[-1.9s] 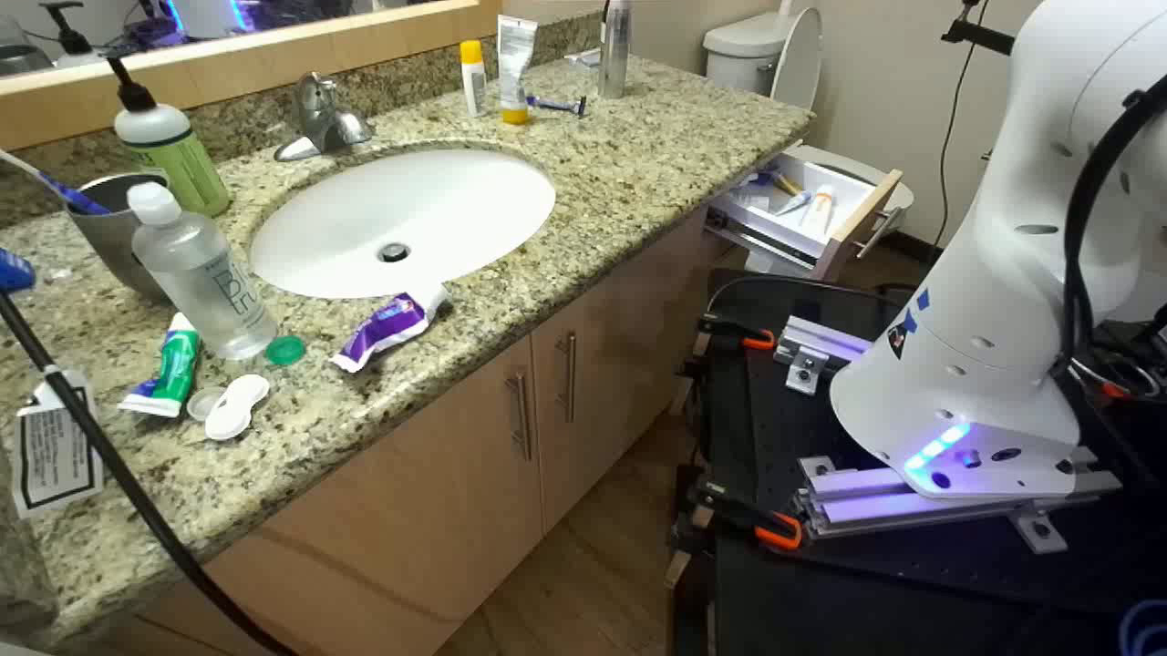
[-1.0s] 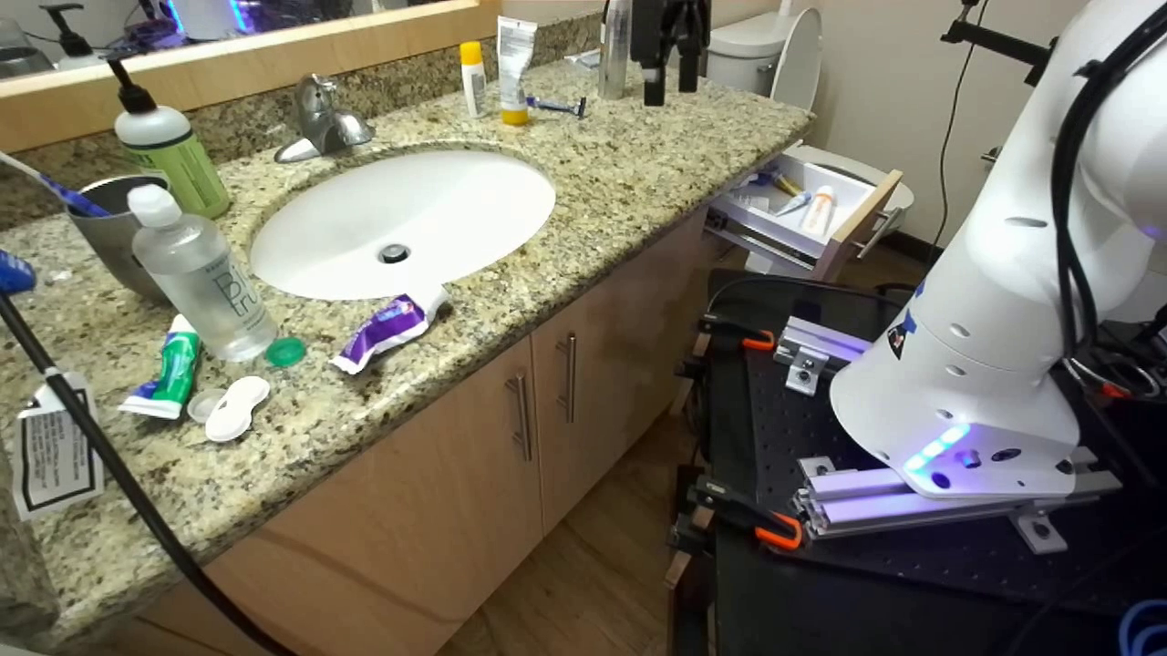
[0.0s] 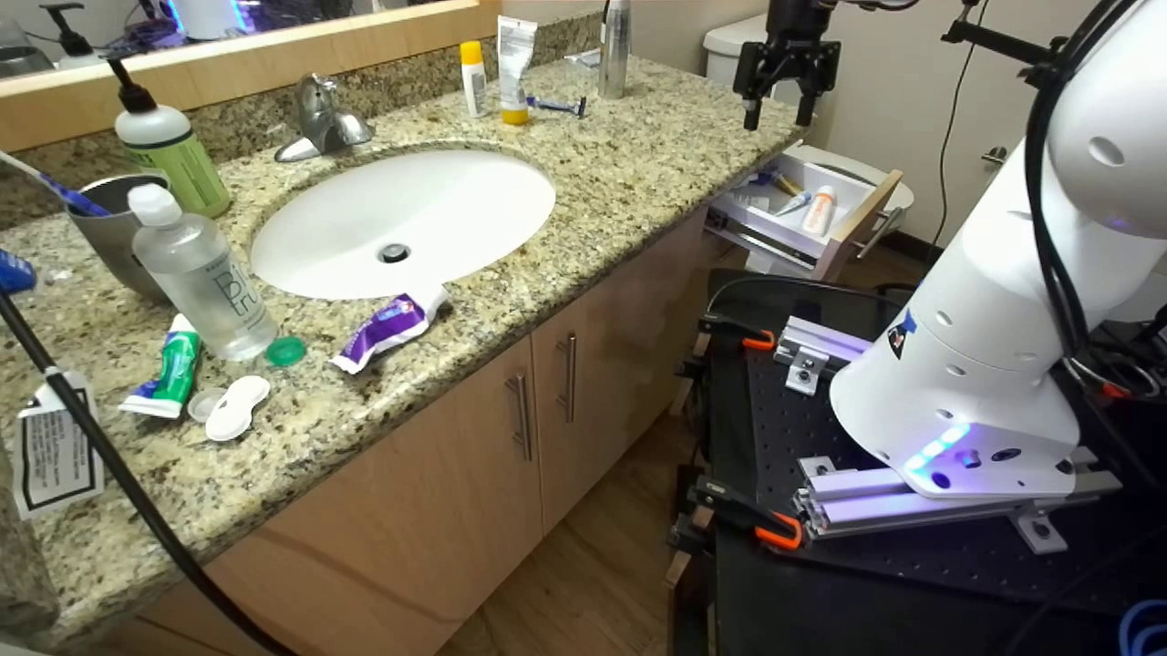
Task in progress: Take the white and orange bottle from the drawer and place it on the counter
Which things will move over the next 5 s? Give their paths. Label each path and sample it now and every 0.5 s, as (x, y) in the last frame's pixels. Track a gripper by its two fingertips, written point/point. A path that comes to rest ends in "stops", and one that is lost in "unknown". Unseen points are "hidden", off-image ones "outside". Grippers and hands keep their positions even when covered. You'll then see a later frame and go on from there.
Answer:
gripper: (801, 125)/(755, 129) (842, 127)/(790, 127) (865, 140)/(808, 135) (854, 178)/(801, 169) (838, 210)/(792, 199) (851, 206)/(807, 199) (837, 202)/(809, 200) (837, 201)/(808, 201) (851, 171)/(821, 170) (858, 144)/(818, 141) (872, 179)/(822, 184)

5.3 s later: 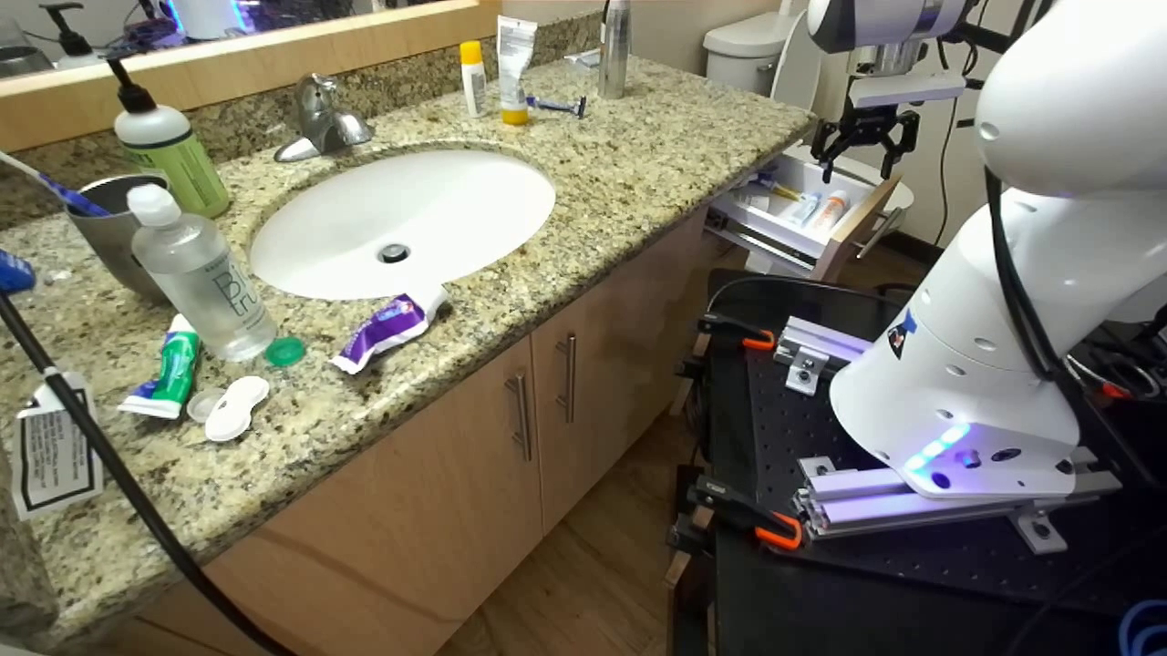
gripper: (882, 178)/(829, 183) (864, 194)/(812, 194) (861, 192)/(818, 192) (864, 190)/(816, 190) (868, 194)/(816, 196) (867, 192)/(815, 193) (857, 188)/(806, 186) (853, 201)/(802, 201) (851, 206)/(800, 207) (842, 209)/(800, 211) (829, 209)/(808, 210)

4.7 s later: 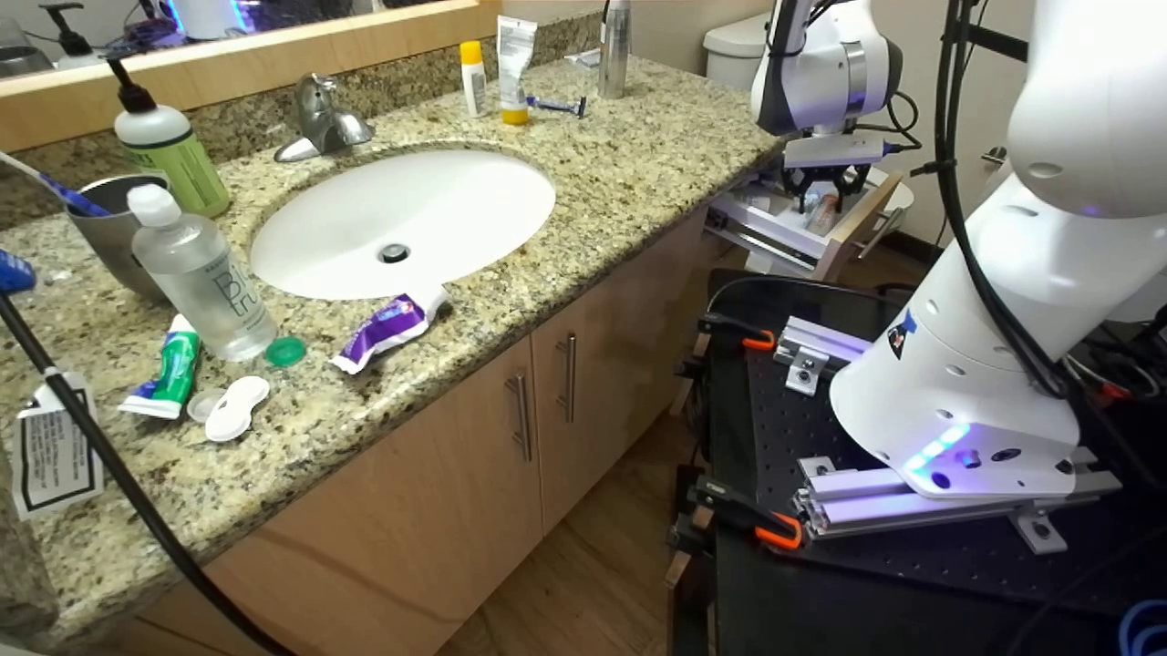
white and orange tube: (822, 215) (815, 208) (821, 147) (851, 34) hidden hidden hidden (612, 5) (601, 20) (585, 41) (570, 55)
gripper: (838, 209)/(803, 210) (824, 206)/(811, 207) (822, 155)/(813, 155) (849, 47)/(840, 45) outside outside outside (620, 13)/(611, 7) (602, 45)/(594, 42) (584, 70)/(578, 66) (576, 75)/(571, 72)

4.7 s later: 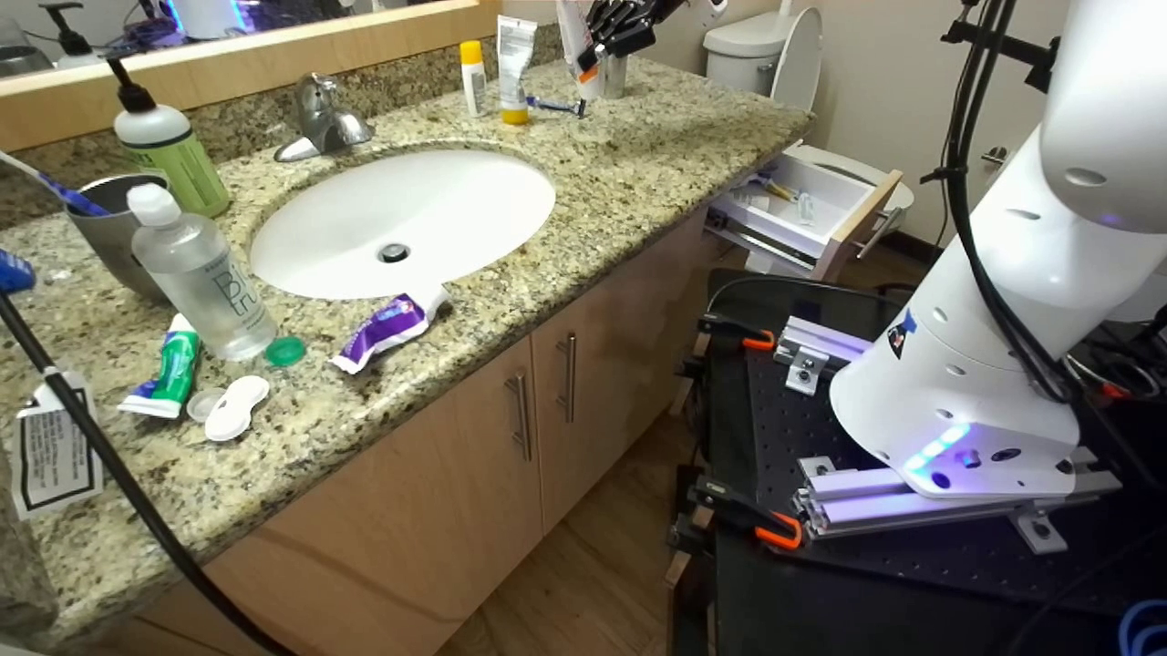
white and orange tube: (580, 47) (565, 60) (551, 72) (544, 70) (542, 65) (538, 67) (536, 74) (536, 84) (537, 84) (539, 84) (547, 85)
gripper: (584, 71)/(578, 67) (563, 81)/(558, 79) (549, 100)/(547, 97) (547, 98)/(545, 95) (549, 96)/(547, 92) (544, 104)/(542, 100) (541, 109)/(539, 105) (539, 117)/(537, 113) (540, 115)/(538, 112) (541, 117)/(538, 111) (566, 123)/(555, 106)

